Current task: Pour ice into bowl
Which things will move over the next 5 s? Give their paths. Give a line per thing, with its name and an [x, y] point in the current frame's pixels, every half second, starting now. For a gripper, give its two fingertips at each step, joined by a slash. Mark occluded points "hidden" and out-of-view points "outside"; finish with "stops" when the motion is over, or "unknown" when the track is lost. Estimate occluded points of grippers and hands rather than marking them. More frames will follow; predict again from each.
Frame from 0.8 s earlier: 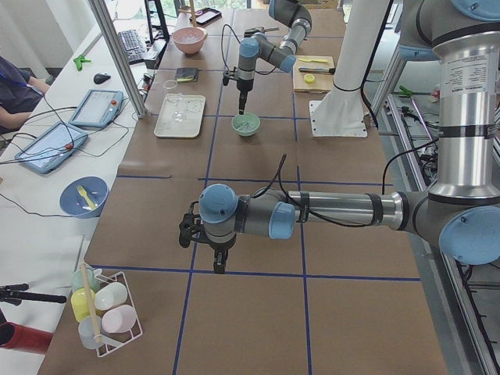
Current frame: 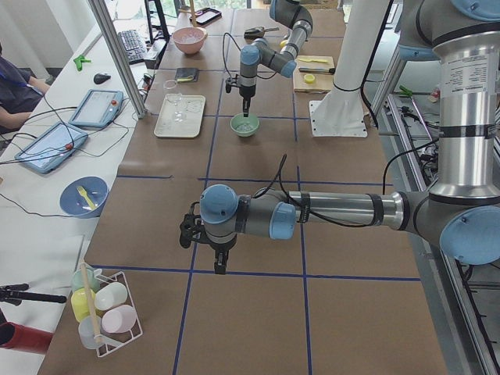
small green bowl: [245, 124] [240, 103] [237, 83] [243, 70] [248, 56] stops
robot's right gripper: [245, 116]/[245, 116] [242, 103]/[242, 103] [237, 74]/[237, 74] [238, 53]/[238, 53] [247, 45]/[247, 45] [248, 48]/[248, 48] [249, 49]/[248, 49] [246, 45]/[244, 41] [243, 31]/[241, 25] [246, 10]/[244, 4] [253, 5]/outside

